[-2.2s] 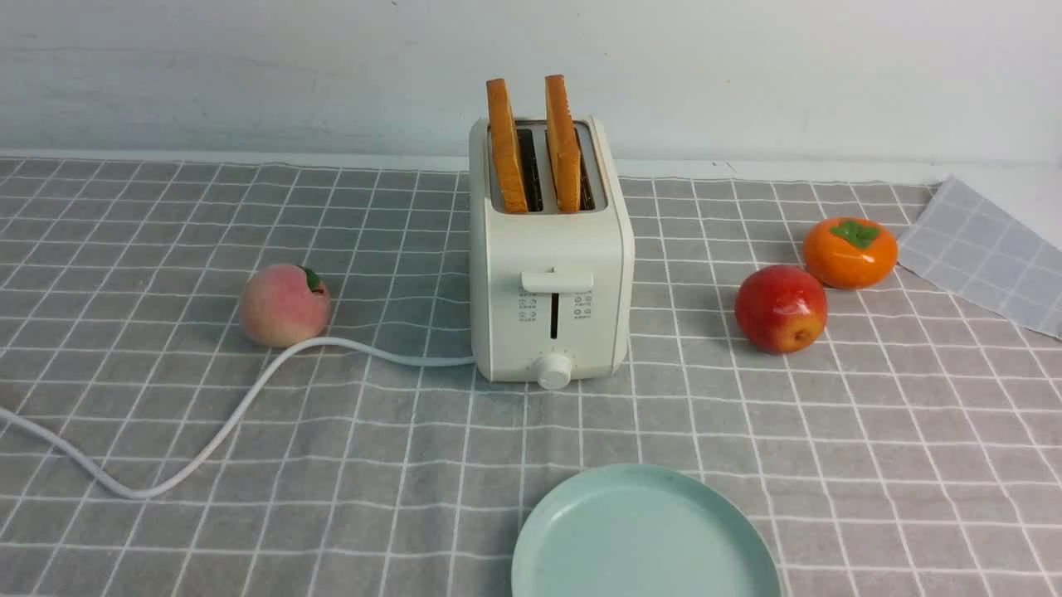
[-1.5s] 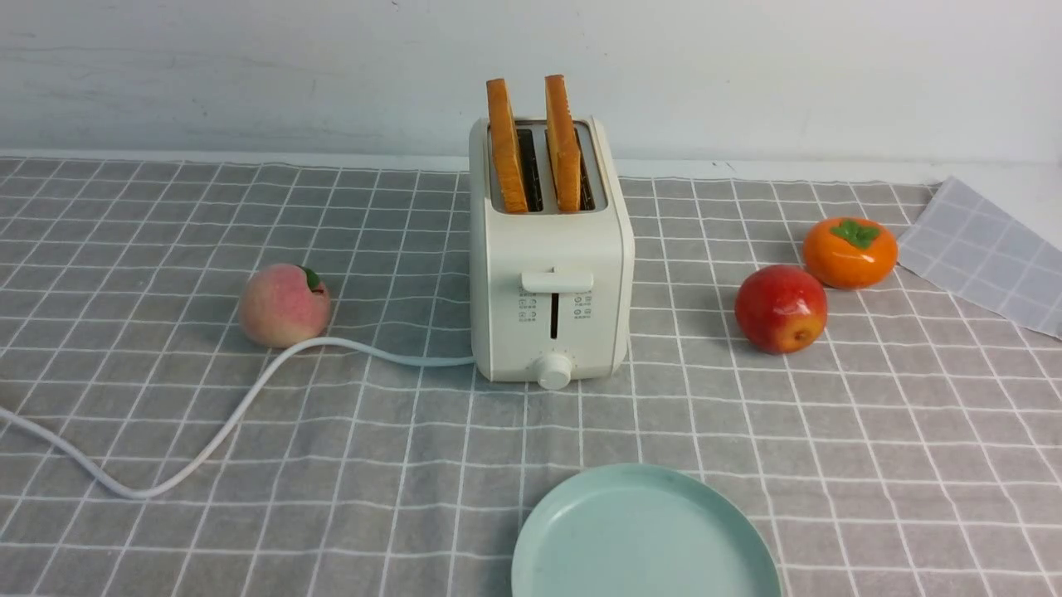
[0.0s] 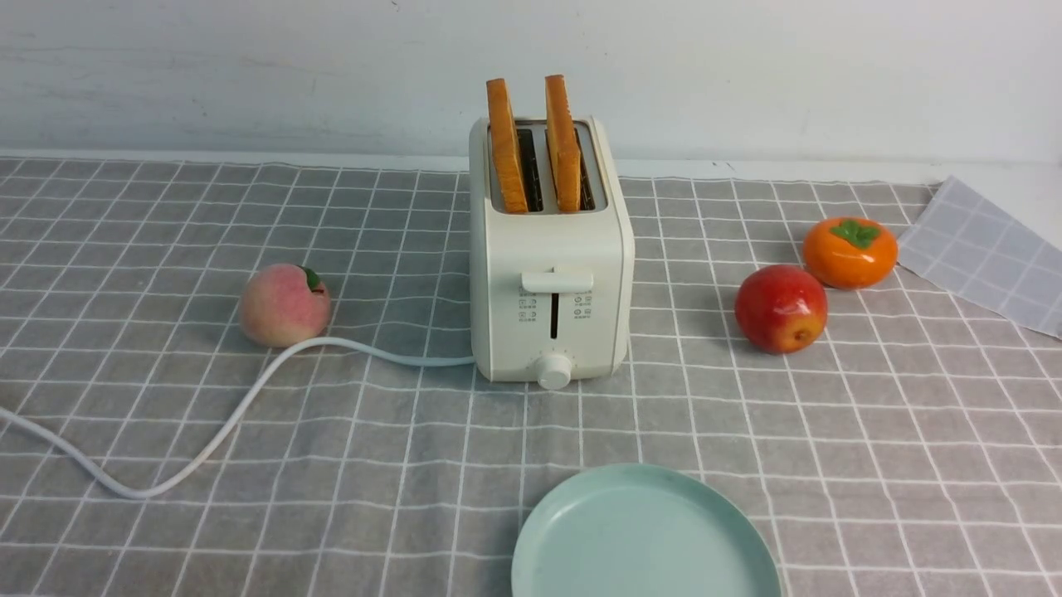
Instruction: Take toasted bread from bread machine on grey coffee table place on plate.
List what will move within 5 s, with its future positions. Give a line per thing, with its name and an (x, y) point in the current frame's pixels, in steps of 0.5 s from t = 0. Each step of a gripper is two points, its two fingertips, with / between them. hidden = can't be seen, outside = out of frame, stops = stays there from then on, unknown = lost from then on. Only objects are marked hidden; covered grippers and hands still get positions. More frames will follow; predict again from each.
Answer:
toasted bread slice: (564, 153) (564, 153) (564, 153) (564, 153) (564, 153) (564, 153) (561, 153) (558, 153) (582, 147) (707, 121) (679, 367)
robot's left gripper: outside outside outside (138, 299)/(182, 287) (180, 382)/(224, 372) (198, 380)/(241, 368) (200, 376)/(242, 363) stops
robot's right gripper: outside outside (982, 338)/(1024, 332) (822, 296)/(860, 295) (733, 211)/(778, 208) (657, 199)/(708, 192) (574, 129)/(620, 134) (535, 133)/(580, 134) (553, 143)/(567, 143) outside (728, 364)/(746, 360)

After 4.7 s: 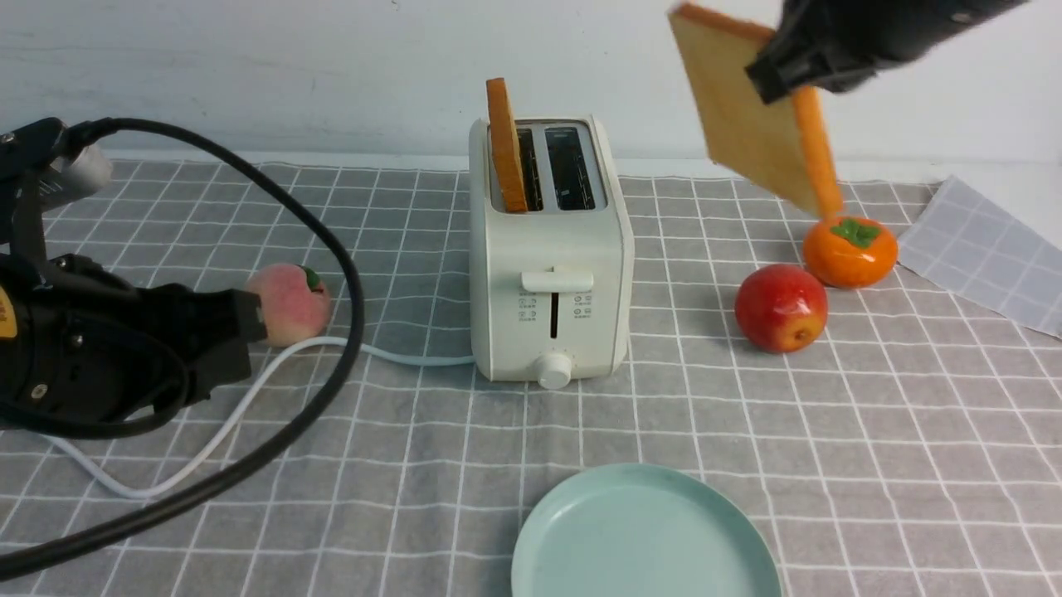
toasted bread slice: (757, 111) (627, 537) (601, 542) (655, 564) stops
toasted bread slice: (508, 154) (508, 154) (508, 154) (508, 154) (508, 154) (508, 154) (537, 226) (585, 347) (642, 457) (641, 503) (640, 531)
robot's left gripper: (200, 373)/(243, 361) (214, 378)/(255, 363) (215, 405)/(256, 390) (254, 317)/(294, 306) (375, 155)/(440, 138) (473, 159)/(535, 144) (481, 112)/(491, 109) (421, 150)/(434, 150) (638, 439)/(647, 433) (608, 498)/(646, 475) (398, 291)/(452, 248)
robot's right gripper: (761, 67)/(778, 55) (644, 475)/(660, 474) (611, 489)/(642, 492) (677, 373)/(757, 359) (834, 312)/(921, 289) (867, 370)/(955, 340) (885, 382)/(973, 348) (905, 363)/(996, 325) (891, 327)/(982, 292) (895, 335)/(986, 299) (935, 323)/(960, 314)

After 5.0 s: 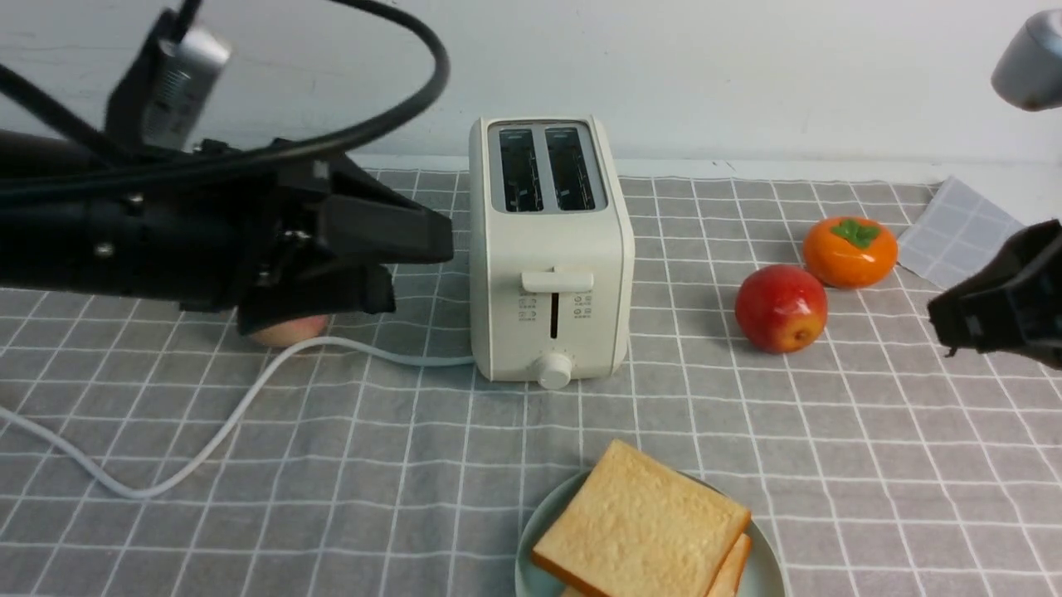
robot's left gripper: (398, 291)/(452, 248) (335, 400)/(339, 400) outside outside outside outside outside outside outside stops
robot's right gripper: (935, 323)/(960, 314) outside (1016, 580)/(1016, 580) (1015, 568)/(1017, 567) (1014, 568)/(1018, 566) (1014, 569)/(1019, 566) (1012, 570)/(1020, 565) (1010, 571)/(1022, 564) (1011, 571)/(1026, 562) outside outside

